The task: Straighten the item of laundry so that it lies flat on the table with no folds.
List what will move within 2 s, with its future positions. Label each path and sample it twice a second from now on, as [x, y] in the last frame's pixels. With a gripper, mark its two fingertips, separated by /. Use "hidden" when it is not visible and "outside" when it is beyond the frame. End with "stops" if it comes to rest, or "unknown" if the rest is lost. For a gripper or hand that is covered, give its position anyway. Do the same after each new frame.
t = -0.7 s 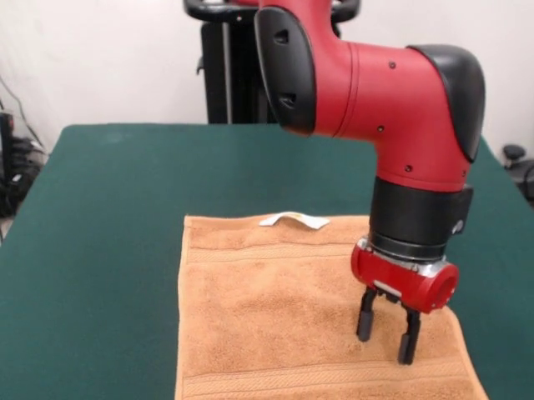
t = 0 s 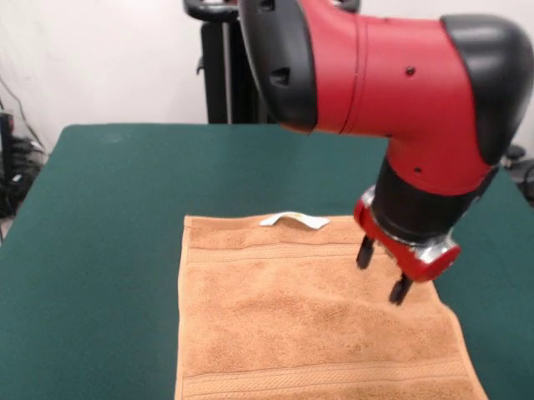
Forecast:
gripper: [383, 306]/[359, 279] [438, 283]/[409, 254] [480, 263]/[445, 235] [523, 223]/[484, 197] outside

